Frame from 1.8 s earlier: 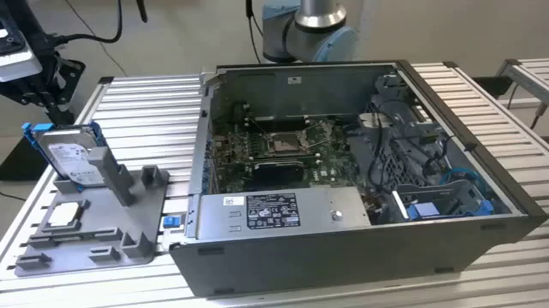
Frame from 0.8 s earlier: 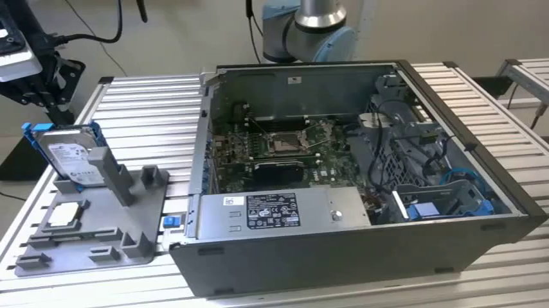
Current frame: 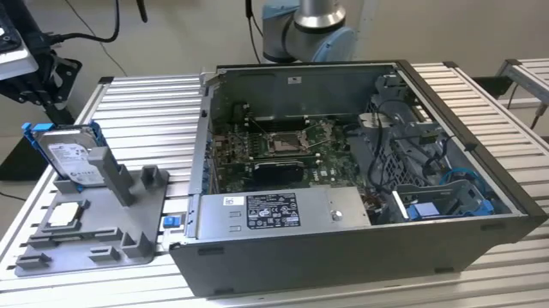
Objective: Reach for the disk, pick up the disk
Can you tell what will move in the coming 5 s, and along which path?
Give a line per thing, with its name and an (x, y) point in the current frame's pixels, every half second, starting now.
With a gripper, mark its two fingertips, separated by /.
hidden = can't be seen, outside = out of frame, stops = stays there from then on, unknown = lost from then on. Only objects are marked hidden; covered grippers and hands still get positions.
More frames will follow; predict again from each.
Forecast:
gripper: (62, 125)/(62, 125) (55, 120)/(55, 120) (53, 117)/(53, 117) (51, 116)/(51, 116) (46, 117)/(46, 117) (43, 120)/(43, 120) (40, 121)/(40, 121) (35, 123)/(35, 123) (30, 124)/(30, 124) stops

